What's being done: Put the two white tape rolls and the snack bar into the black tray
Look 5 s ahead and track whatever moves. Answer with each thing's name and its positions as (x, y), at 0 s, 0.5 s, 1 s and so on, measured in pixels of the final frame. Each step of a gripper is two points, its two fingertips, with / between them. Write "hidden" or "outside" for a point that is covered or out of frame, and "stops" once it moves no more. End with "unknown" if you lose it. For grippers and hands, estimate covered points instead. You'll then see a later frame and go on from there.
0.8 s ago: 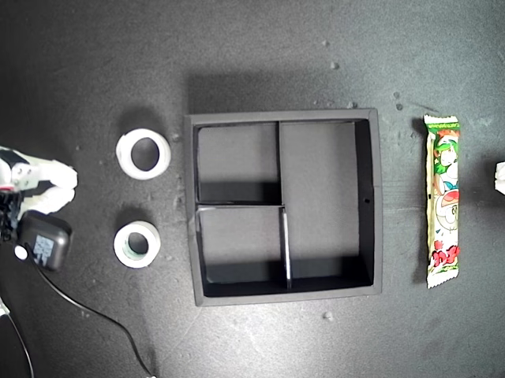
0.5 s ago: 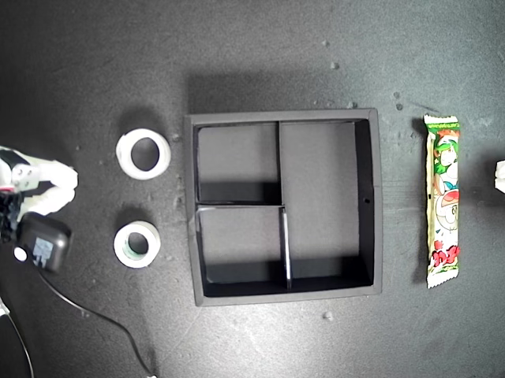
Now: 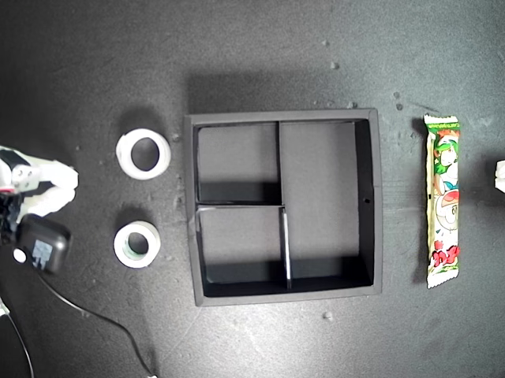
thin white tape roll: (143, 154) (143, 154) (143, 154) (143, 154) (143, 154) (144, 151) (153, 149) (186, 159) (219, 169) (239, 175) (239, 176)
snack bar in colourful wrapper: (443, 202) (443, 202) (443, 202) (443, 202) (443, 202) (443, 202) (438, 205) (412, 223) (386, 240) (364, 246) (346, 234)
robot's left gripper: (64, 190)/(64, 190) (131, 238)/(131, 238) (148, 224)/(148, 210) (117, 186)/(121, 175) (111, 194)/(126, 171) (122, 184)/(139, 162) (129, 167)/(136, 158) (124, 153)/(126, 152) (210, 175)/(212, 174) (211, 188)/(213, 187) (209, 191)/(228, 177)
robot's right gripper: (497, 181)/(497, 181) (464, 163)/(464, 163) (490, 159)/(490, 158) (454, 182)/(446, 162) (449, 233)/(429, 221) (462, 236)/(443, 227) (461, 218)/(435, 206) (444, 210)/(437, 207) (440, 253)/(434, 253) (342, 251)/(336, 252) (345, 253)/(312, 258)

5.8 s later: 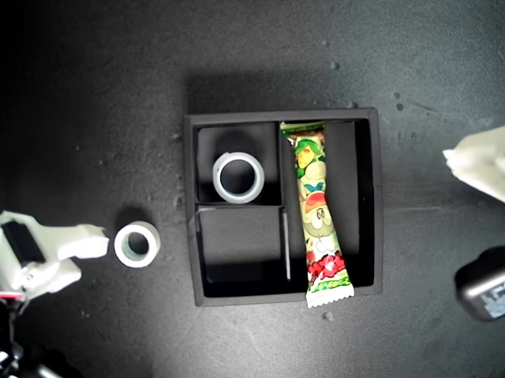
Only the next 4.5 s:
thick white tape roll: (137, 244) (137, 244) (137, 244) (136, 244) (134, 236) (181, 235) (249, 257) (244, 266) (238, 265) (232, 263)
robot's left gripper: (85, 262)/(98, 246) (115, 271)/(128, 256) (119, 270)/(133, 256) (121, 271)/(134, 256) (124, 249)/(127, 245) (153, 252)/(156, 249) (228, 280)/(230, 279) (214, 291)/(235, 275) (131, 244)/(132, 243) (64, 189)/(64, 188)
robot's right gripper: (448, 173)/(448, 173) outside (503, 163)/(503, 163) (499, 163)/(499, 163) (495, 166)/(495, 166) (480, 169)/(480, 169) (497, 174)/(497, 174) stops

